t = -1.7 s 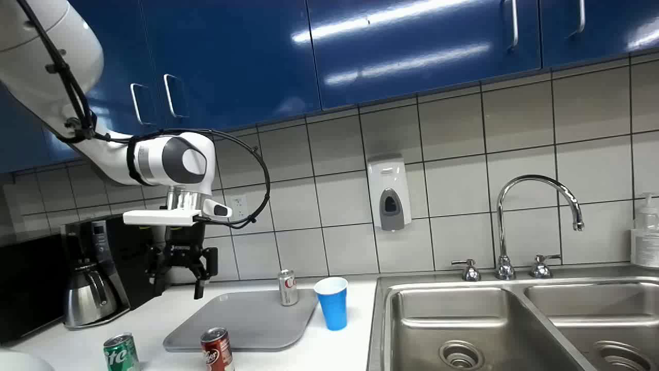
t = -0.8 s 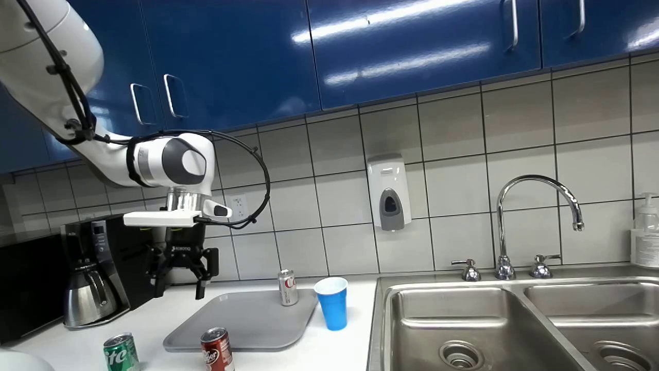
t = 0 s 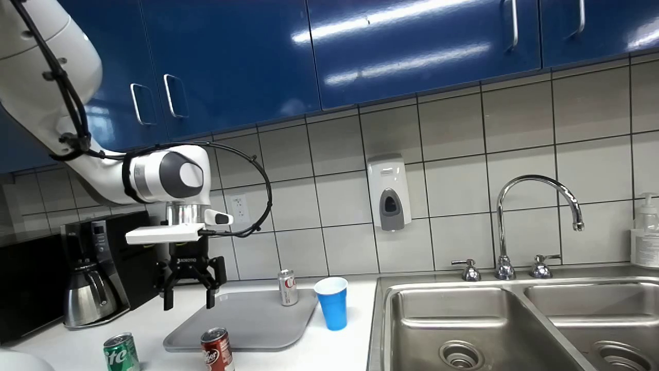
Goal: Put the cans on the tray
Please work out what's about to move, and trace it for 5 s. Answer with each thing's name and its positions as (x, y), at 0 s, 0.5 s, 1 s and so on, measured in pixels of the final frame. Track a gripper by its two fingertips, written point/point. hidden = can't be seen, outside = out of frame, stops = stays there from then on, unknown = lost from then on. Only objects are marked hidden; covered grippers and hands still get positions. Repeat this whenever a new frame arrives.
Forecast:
red soda can: (217, 353) (217, 353) (217, 353) (217, 353) (217, 353) (217, 353) (216, 352) (216, 347) (216, 341) (219, 328) (223, 316)
gripper: (211, 307)/(171, 310) (221, 317)/(181, 323) (227, 324)/(188, 331) (229, 335)/(192, 342) (234, 343)/(197, 351) (235, 348)/(199, 355) (231, 355)/(206, 359) (230, 354)/(206, 359) (228, 340)/(204, 345) (230, 328)/(207, 332) (235, 315)/(213, 319)

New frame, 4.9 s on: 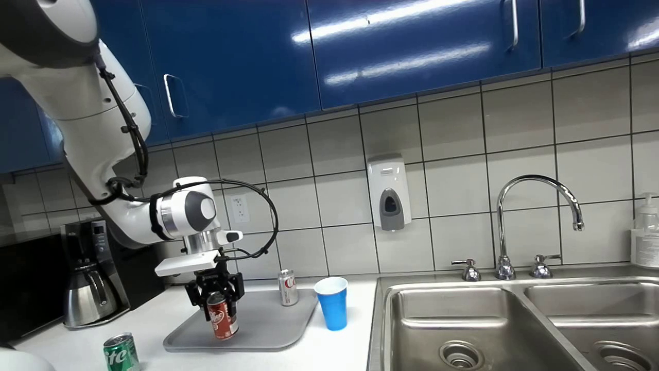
red soda can: (221, 316) (233, 316) (244, 316) (254, 315) stops
gripper: (234, 316)/(212, 320) (248, 315)/(228, 318) (261, 314)/(242, 316) (266, 310)/(241, 313) (267, 305)/(240, 309) (265, 296)/(237, 300) (257, 292)/(227, 296) (237, 294)/(204, 300) (224, 294)/(189, 301) (207, 297)/(172, 305) (182, 302)/(145, 311)

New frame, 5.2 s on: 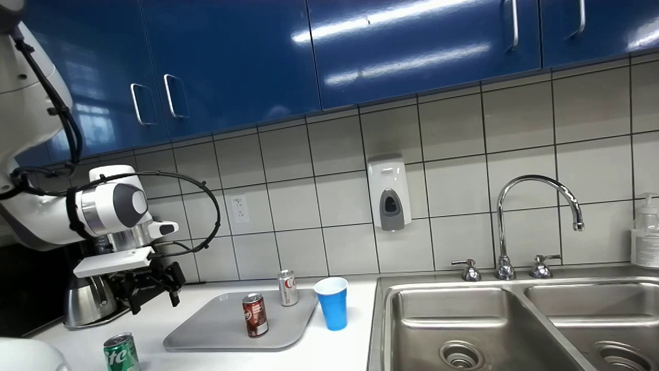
gripper: (176, 304)/(139, 312) (169, 307)/(131, 316) (155, 308)/(116, 318) (146, 319)/(104, 330) (143, 329)/(102, 342) (137, 338)/(95, 352) (138, 339)/(96, 353) (143, 341)/(101, 357) (138, 349)/(107, 361) (137, 350)/(109, 361) (138, 342)/(111, 353)

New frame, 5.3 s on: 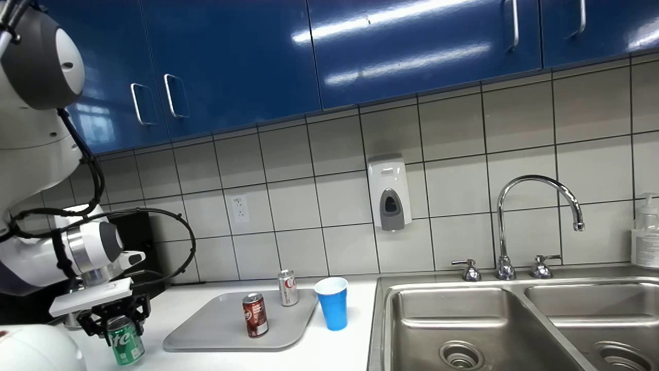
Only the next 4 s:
green soda can: (125, 341) (141, 329) (159, 321) (176, 318) (191, 319) (199, 323) stops
gripper: (141, 333)/(114, 343) (155, 322)/(130, 331) (173, 314)/(150, 322) (191, 310)/(170, 317) (203, 313)/(183, 320) (212, 309)/(183, 319) (212, 303)/(182, 313) (209, 288)/(180, 297) (195, 281)/(163, 292)

